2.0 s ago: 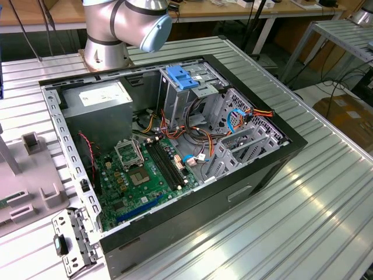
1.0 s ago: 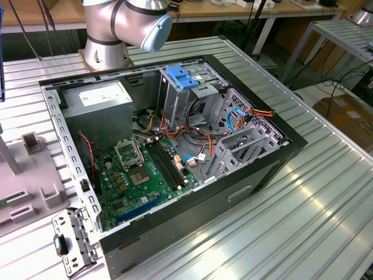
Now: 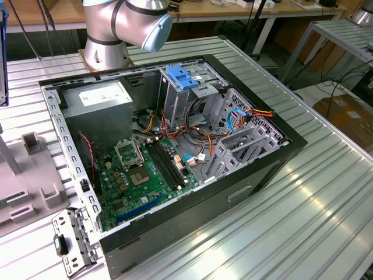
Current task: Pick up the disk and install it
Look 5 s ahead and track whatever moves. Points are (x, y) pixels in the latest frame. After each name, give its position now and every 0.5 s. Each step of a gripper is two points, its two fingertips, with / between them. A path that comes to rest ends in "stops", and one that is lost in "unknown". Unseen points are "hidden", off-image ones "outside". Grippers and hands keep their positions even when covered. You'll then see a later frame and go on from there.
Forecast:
hard disk in blue caddy: (2, 58) (2, 59) (3, 60) (3, 60) (4, 61) (5, 62) (6, 63) (7, 64) (8, 65) stops

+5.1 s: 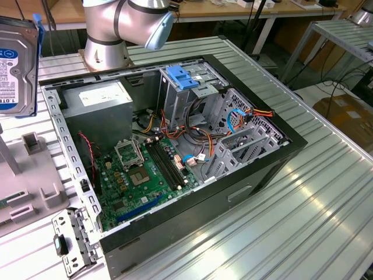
hard disk in blue caddy: (10, 66) (13, 68) (16, 69) (19, 70) (22, 72) (26, 73) (29, 75) (32, 78) (33, 80) (29, 81) (26, 82)
gripper: outside outside/(3, 62) (8, 50)/(12, 63) (15, 52)/(20, 65) (19, 55)/(24, 68) (22, 56)/(27, 69) (30, 56)/(35, 69) (32, 60)/(36, 73) (29, 63)/(33, 75) (22, 65)/(26, 78) (12, 68)/(15, 81)

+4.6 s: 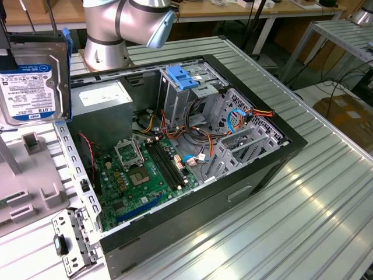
hard disk in blue caddy: (29, 81) (25, 82) (22, 82) (21, 81) (21, 79) (20, 78) (19, 75) (18, 71) (17, 68) (16, 64) (16, 60)
gripper: (21, 66)/(25, 79) (10, 69)/(13, 82) (5, 71)/(8, 85) (4, 71)/(7, 85) (2, 66)/(5, 80) (1, 64)/(3, 78) outside/(3, 76) outside/(1, 73) outside outside outside

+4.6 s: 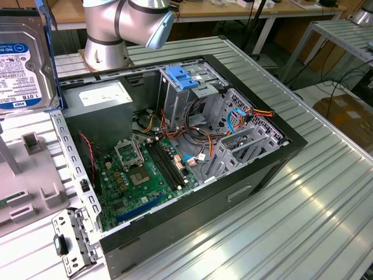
hard disk in blue caddy: (16, 64) (16, 59) (15, 54) (14, 49) (14, 47) (14, 47) (14, 48) (15, 48) stops

